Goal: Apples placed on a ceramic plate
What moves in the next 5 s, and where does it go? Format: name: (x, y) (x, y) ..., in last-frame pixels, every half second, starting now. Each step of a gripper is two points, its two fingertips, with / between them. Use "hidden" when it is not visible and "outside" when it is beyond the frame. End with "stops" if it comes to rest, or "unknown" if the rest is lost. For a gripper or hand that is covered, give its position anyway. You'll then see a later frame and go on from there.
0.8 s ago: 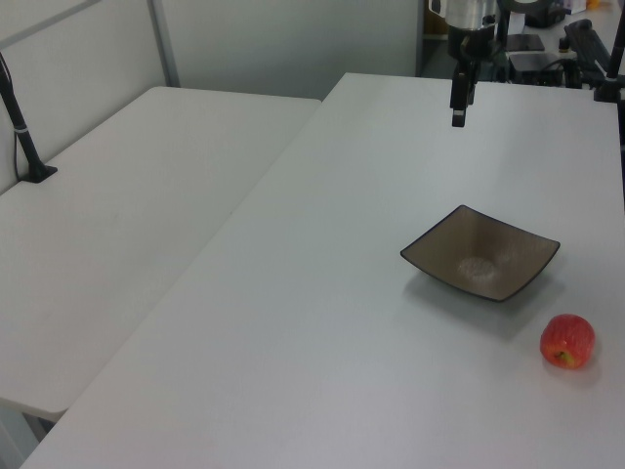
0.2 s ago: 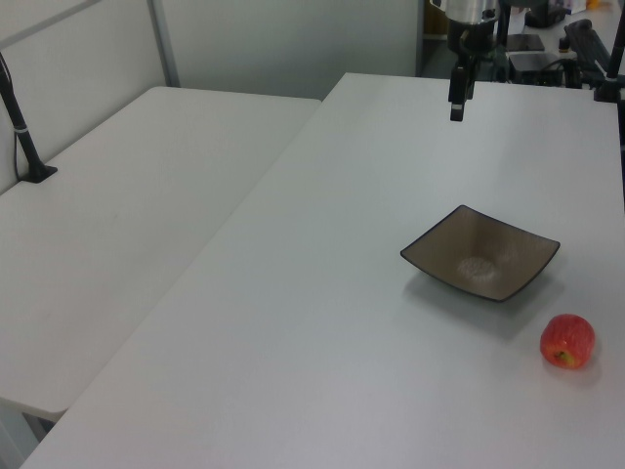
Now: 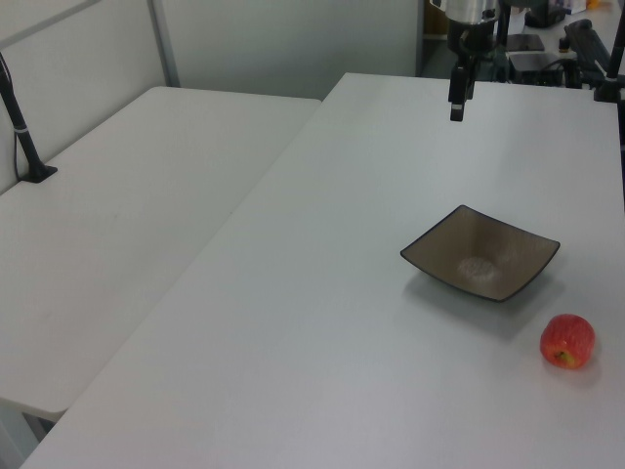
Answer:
red apple: (567, 341) (567, 341) (567, 341) (567, 341) (567, 341) (567, 341) (567, 341) (569, 342) (548, 325) (510, 280) (477, 233)
gripper: (468, 99)/(458, 119) (478, 110)/(475, 132) (506, 163)/(540, 189) (542, 232)/(598, 256) (552, 283)/(611, 304) (555, 313)/(616, 332) (551, 320)/(611, 339) (552, 328)/(601, 343) (547, 326)/(591, 340) (495, 266)/(534, 284) (467, 209)/(495, 228)

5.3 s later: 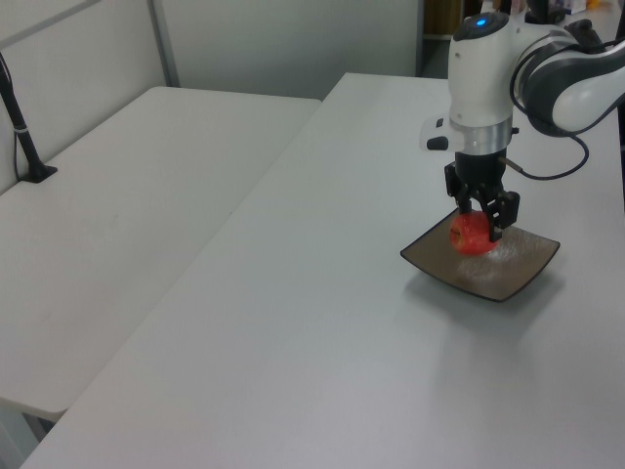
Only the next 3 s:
red apple: (474, 233) (474, 254) (473, 251) (480, 251) (481, 253) (476, 250) (476, 252)
gripper: (468, 219)/(495, 237) (464, 216)/(498, 239) (458, 169)/(472, 197) (466, 119)/(458, 143) (462, 110)/(447, 126) (461, 116)/(445, 131) (467, 114)/(454, 134)

